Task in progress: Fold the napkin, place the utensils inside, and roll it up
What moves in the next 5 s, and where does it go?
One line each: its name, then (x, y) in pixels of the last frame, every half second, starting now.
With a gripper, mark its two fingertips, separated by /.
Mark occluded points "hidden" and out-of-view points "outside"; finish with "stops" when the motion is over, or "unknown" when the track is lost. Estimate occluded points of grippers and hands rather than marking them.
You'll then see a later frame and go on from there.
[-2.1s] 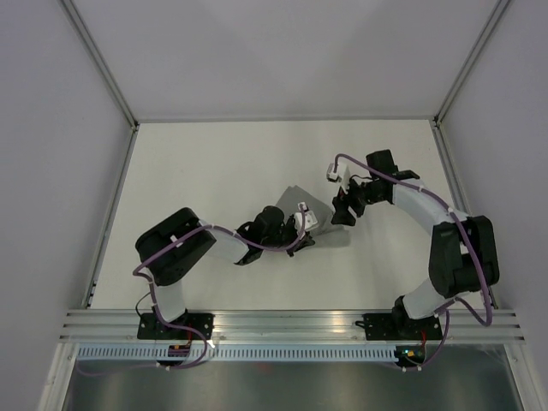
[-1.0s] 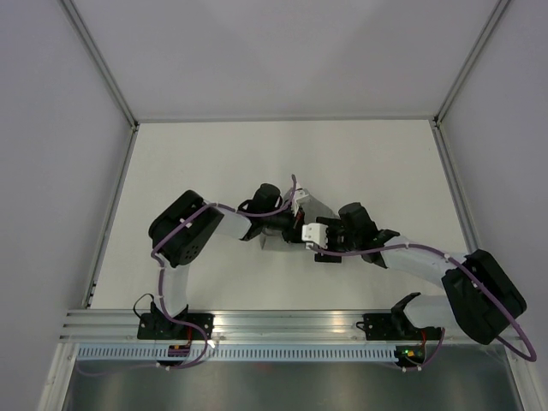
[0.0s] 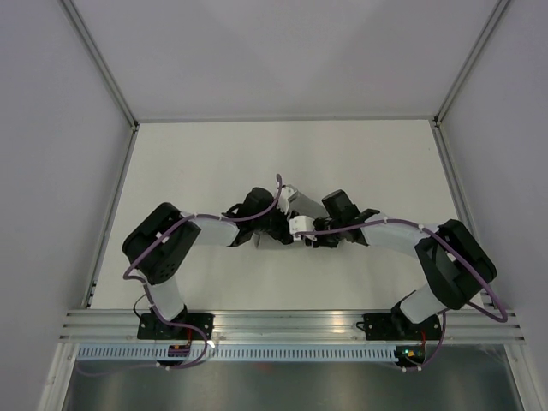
grey cloth napkin: (299, 224) (297, 224) (298, 223) (300, 225) (302, 227) (303, 228) (302, 229) (299, 231) stops
robot's left gripper: (289, 226)/(301, 235) (249, 194)/(269, 199) (273, 210)/(290, 229) (297, 232)/(303, 255) (303, 236)/(305, 247) (307, 242)/(308, 243) (306, 241)/(306, 242) (307, 245)/(307, 246) stops
robot's right gripper: (314, 244)/(313, 239) (314, 241)/(313, 237) (313, 239)/(312, 236) (314, 245)/(314, 243) (315, 247)/(315, 245) (318, 247)/(318, 241) (331, 216)/(334, 204) (321, 246)/(322, 227) (318, 243)/(320, 223) (317, 255)/(315, 233) (318, 257)/(317, 236)

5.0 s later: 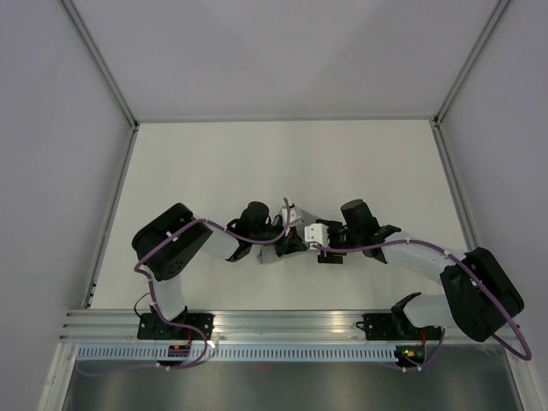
grey cloth napkin: (300, 235) (299, 236) (299, 235) (301, 234) (302, 231) (303, 229) (305, 229) (309, 234) (311, 236) (315, 239) (312, 244)
robot's left gripper: (306, 247)/(307, 248) (305, 249)/(305, 250) (280, 237)/(293, 250) (266, 217)/(285, 223) (255, 229)/(275, 233) (284, 232)/(303, 251) (303, 234)/(313, 258) (307, 238)/(312, 253) (310, 245)/(313, 252) (312, 250)/(315, 255) (310, 254)/(313, 258)
robot's right gripper: (318, 256)/(317, 235) (318, 251)/(317, 244) (321, 252)/(320, 246) (324, 247)/(323, 242) (323, 246)/(323, 240) (324, 243)/(324, 239) (324, 244)/(323, 240) (327, 251)/(327, 248) (328, 254)/(328, 248) (332, 229)/(334, 217) (339, 242)/(341, 223)

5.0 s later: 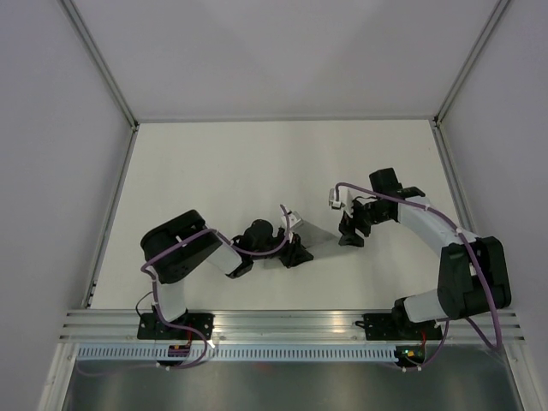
robot's left gripper: (310, 254)/(313, 258) (311, 257)/(313, 260) (311, 257)/(313, 260) (309, 257)/(312, 259) (292, 241)/(303, 247) (266, 211)/(282, 217) (292, 237)/(304, 253) (305, 244)/(311, 257) (308, 249)/(311, 256) (307, 246)/(309, 250) (306, 245)/(308, 247)
robot's right gripper: (338, 243)/(340, 223) (326, 260)/(325, 236) (324, 261)/(322, 239) (324, 258)/(324, 254) (323, 252)/(322, 248) (323, 250)/(322, 246) (322, 251)/(322, 249) (322, 256)/(322, 254) (323, 258)/(323, 252) (329, 237)/(331, 224) (329, 240)/(332, 220)

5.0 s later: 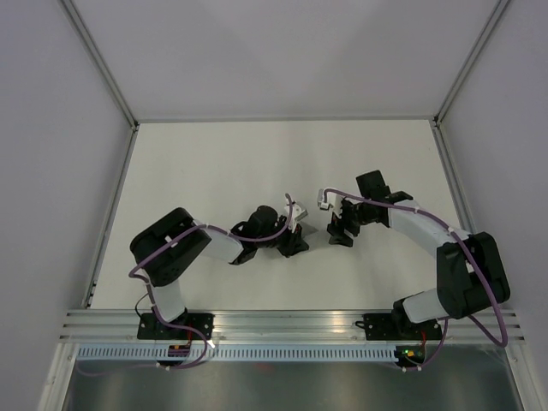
grey cloth napkin: (307, 240) (308, 240) (308, 240) (307, 239) (308, 236) (309, 231) (309, 230) (309, 229) (311, 229) stops
robot's left gripper: (306, 245)/(308, 247) (311, 245)/(313, 247) (311, 245)/(313, 247) (296, 233)/(305, 238) (261, 202)/(275, 206) (269, 210)/(284, 218) (296, 228)/(306, 242) (307, 229)/(313, 244) (310, 232)/(312, 236) (315, 232)/(316, 236) (314, 230)/(316, 234)
robot's right gripper: (328, 242)/(331, 221) (319, 257)/(318, 234) (321, 245)/(321, 238) (319, 244)/(319, 238) (319, 240)/(318, 235) (318, 237)/(317, 233) (317, 236)/(317, 233) (317, 236)/(317, 233) (318, 237)/(318, 229) (327, 209)/(331, 196) (347, 214)/(353, 200)

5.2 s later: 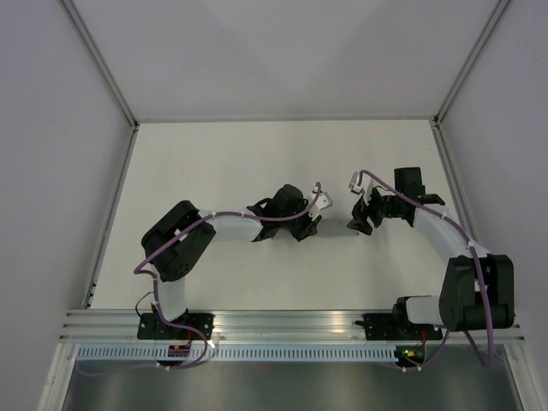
robot's left gripper: (314, 230)/(316, 233) (315, 231)/(318, 235) (315, 231)/(317, 235) (315, 232)/(318, 237) (291, 221)/(298, 225) (264, 200)/(274, 204) (283, 208)/(297, 220) (304, 219)/(311, 237) (314, 223)/(317, 243) (315, 219)/(317, 238) (315, 224)/(316, 230)
robot's right gripper: (347, 225)/(353, 207) (330, 239)/(334, 217) (327, 245)/(328, 223) (327, 237)/(327, 229) (324, 234)/(324, 228) stops

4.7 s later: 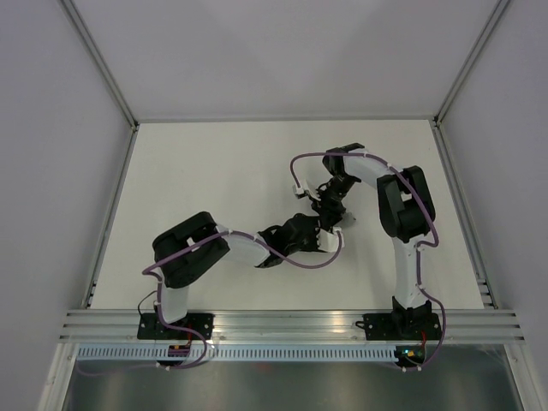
grey cloth napkin: (313, 224) (315, 224) (319, 222) (325, 220) (329, 218) (326, 217) (327, 212) (326, 211) (322, 210) (318, 208) (316, 208)
robot's left gripper: (314, 219)/(316, 235) (316, 224)/(316, 230) (321, 221)/(324, 226) (324, 218)/(329, 221) (326, 217)/(332, 219) (326, 216)/(332, 216) (324, 214)/(335, 213) (321, 213)/(335, 212) (314, 215)/(330, 214) (305, 217)/(322, 217) (305, 220)/(321, 221)
robot's right gripper: (325, 231)/(323, 227) (327, 232)/(324, 222) (337, 178)/(345, 167) (345, 187)/(355, 181) (337, 201)/(347, 195) (328, 203)/(337, 198) (326, 201)/(336, 196) (325, 200)/(334, 195) (322, 198)/(331, 193) stops

